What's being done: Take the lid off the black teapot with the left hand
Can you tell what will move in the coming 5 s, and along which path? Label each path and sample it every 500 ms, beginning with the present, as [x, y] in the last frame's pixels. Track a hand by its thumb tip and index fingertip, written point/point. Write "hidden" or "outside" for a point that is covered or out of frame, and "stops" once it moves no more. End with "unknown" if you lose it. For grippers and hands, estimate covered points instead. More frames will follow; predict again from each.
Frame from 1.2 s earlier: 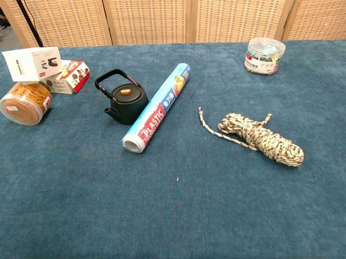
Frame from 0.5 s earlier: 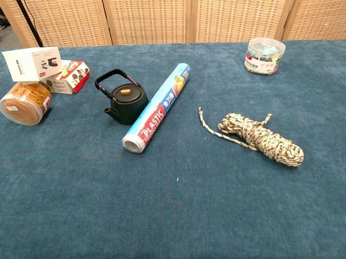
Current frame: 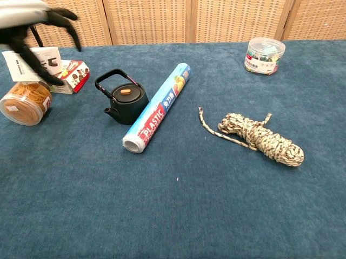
black teapot lid with orange knob: [127, 93] [127, 93] [127, 93] [127, 93] [127, 93] [127, 93] [128, 93] [128, 90] [129, 84] [117, 75] [97, 101]
left five-fingered robot hand: [63, 84]/[80, 50] [113, 88]/[123, 67] [120, 93]/[128, 75] [119, 95]/[125, 81] [118, 94]/[122, 85] [120, 98]/[123, 87] [121, 98]/[123, 88] [121, 95]/[124, 84] [121, 86]/[124, 77] [107, 77]/[112, 67] [86, 101]/[92, 93]

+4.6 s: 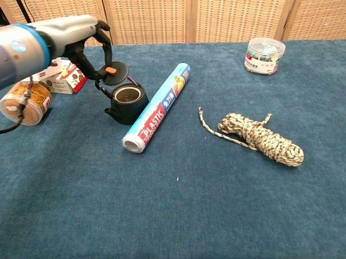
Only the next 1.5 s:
black teapot lid with orange knob: [114, 73] [93, 108] [74, 141] [73, 162]
left five-fingered robot hand: [103, 76]/[109, 66] [82, 107]/[88, 100] [65, 139]/[71, 133] [61, 151]/[74, 139]

